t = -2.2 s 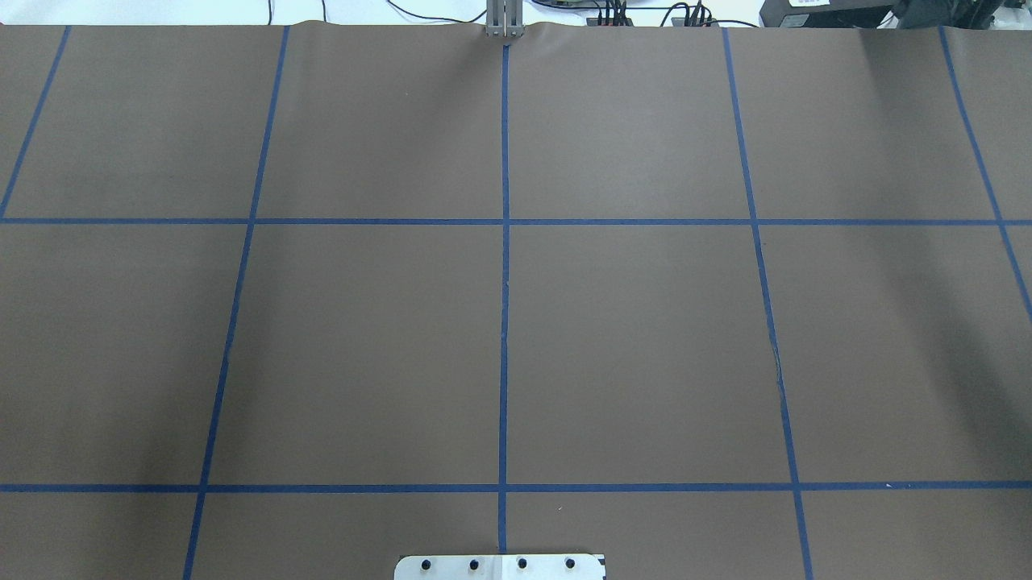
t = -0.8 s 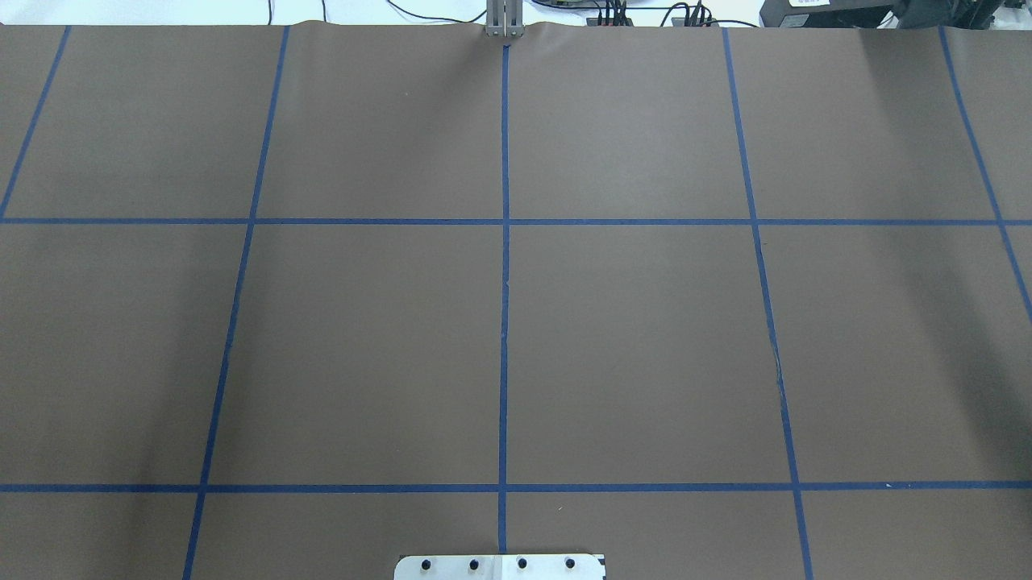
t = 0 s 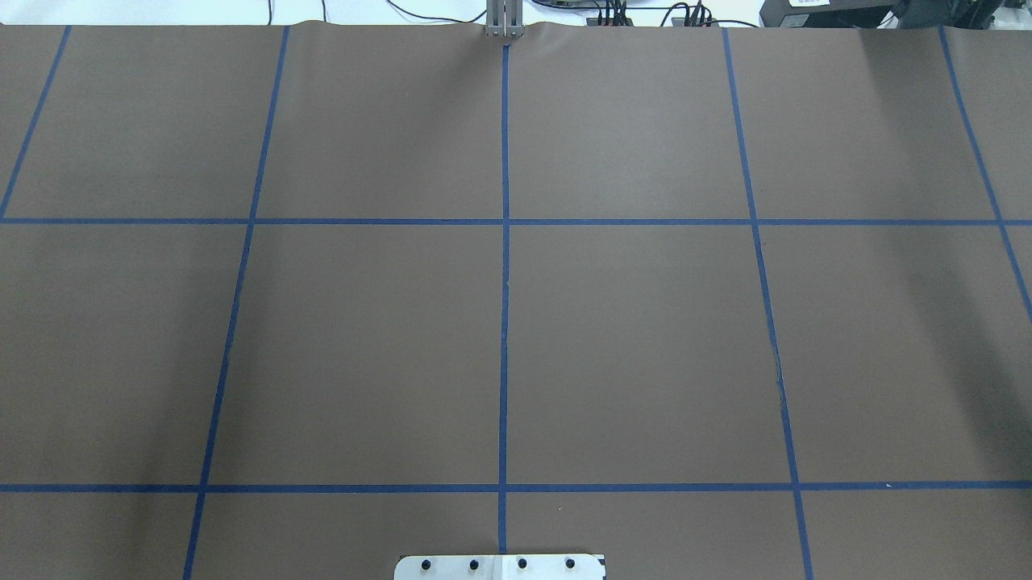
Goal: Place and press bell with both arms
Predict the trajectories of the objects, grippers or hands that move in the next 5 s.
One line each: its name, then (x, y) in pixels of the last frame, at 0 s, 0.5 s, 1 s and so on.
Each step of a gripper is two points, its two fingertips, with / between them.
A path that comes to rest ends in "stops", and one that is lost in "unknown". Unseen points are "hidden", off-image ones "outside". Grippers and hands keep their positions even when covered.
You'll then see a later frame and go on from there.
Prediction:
robot's right gripper: outside outside outside outside outside (1029, 262)/outside (1026, 268)/outside (1021, 275)/outside (1014, 280)/outside stops

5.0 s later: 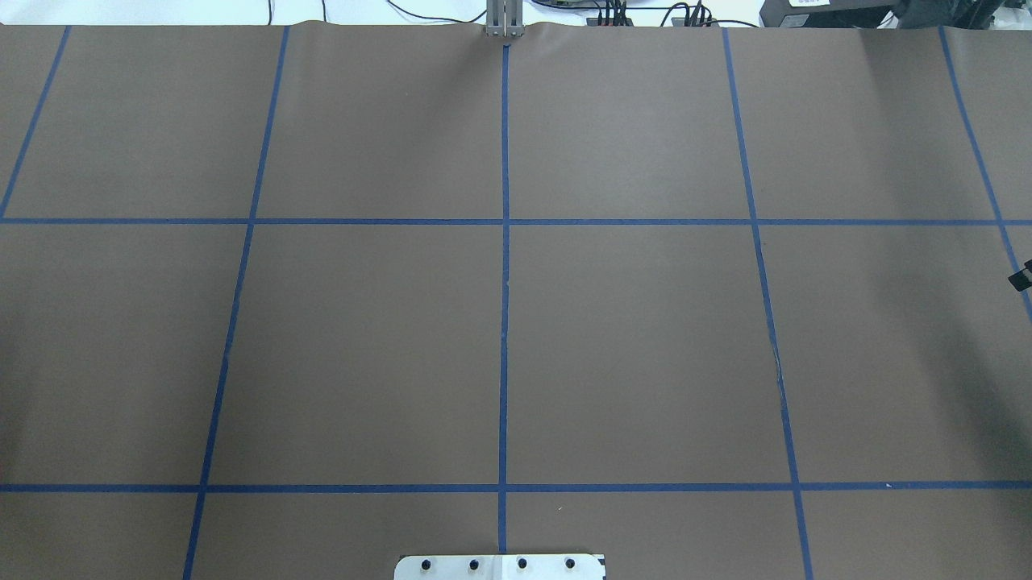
light blue bell: hidden hidden hidden hidden hidden hidden (61, 316) (272, 237) (434, 259) (483, 290) (506, 306)
robot's left gripper: outside outside outside outside outside outside (36, 307)/(81, 312) (255, 220)/(302, 223) (426, 266)/(471, 265) (479, 299)/(521, 296) (482, 304)/(524, 301)
robot's right gripper: (1008, 283)/outside (1007, 285)/outside (1005, 287)/outside (1003, 288)/outside (1002, 288)/outside (999, 282)/outside (995, 269)/outside (993, 269)/outside (995, 275)/outside stops

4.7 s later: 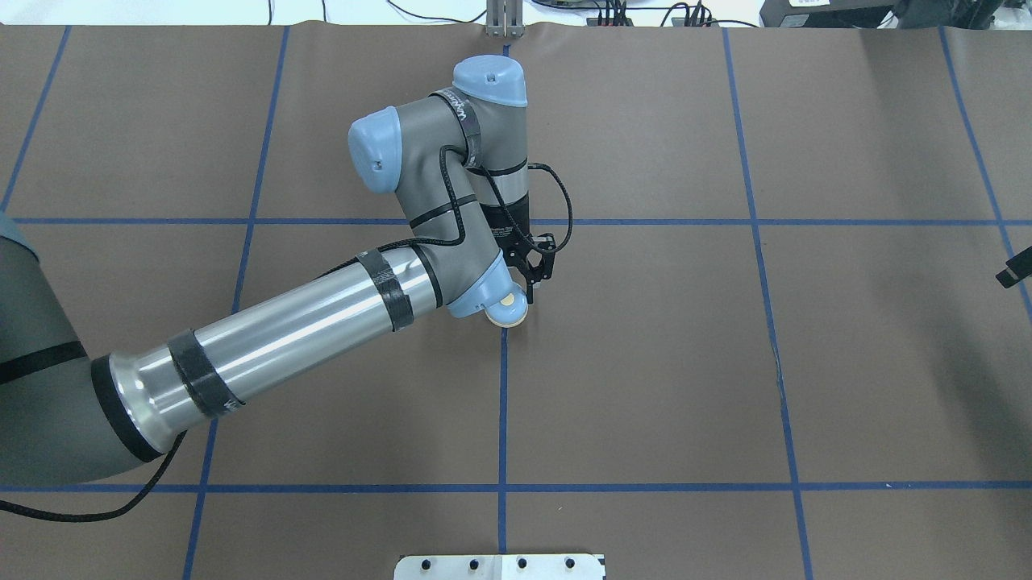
robot's left gripper: (483, 303)/(525, 300) (481, 305)/(522, 301) (482, 311)/(523, 308) (479, 310)/(530, 307) (464, 261)/(526, 251) (330, 239)/(394, 227) (211, 230)/(275, 224) (195, 232)/(260, 226) stops
robot's right gripper: (997, 280)/outside (995, 280)/outside (993, 281)/outside (991, 279)/outside (917, 243)/(968, 228) (721, 232)/(780, 231) (553, 286)/(604, 292) (512, 304)/(514, 304) (505, 303)/(505, 303) (507, 304)/(507, 304) (503, 293)/(503, 293)

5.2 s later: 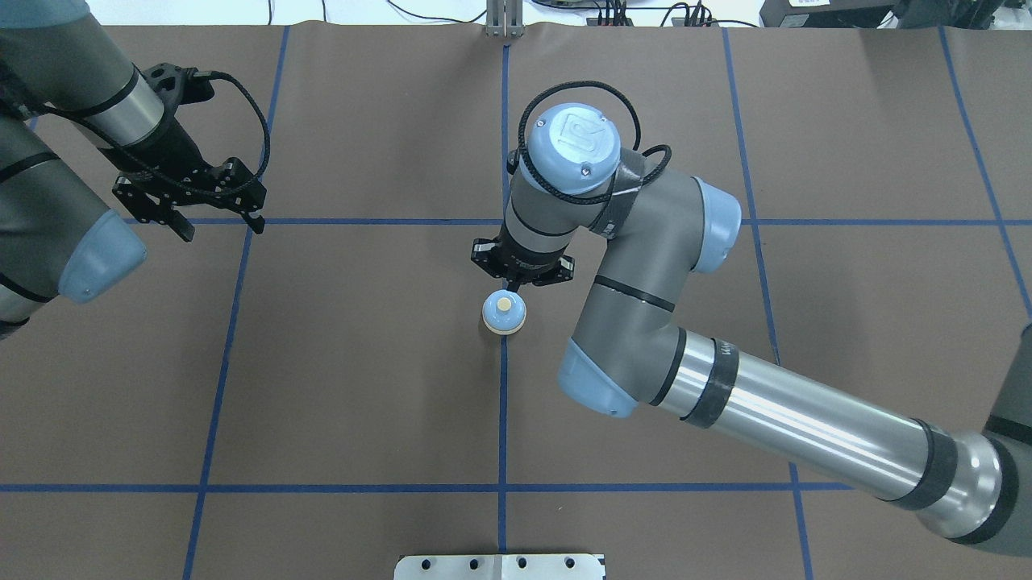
robot's left gripper: (195, 235)/(259, 229) (153, 232)/(217, 229) outside/(42, 227) outside outside outside outside outside outside outside outside
robot's right gripper: (511, 286)/(511, 286) (638, 268)/(638, 268) (847, 239)/(851, 239) outside outside outside outside outside outside outside outside

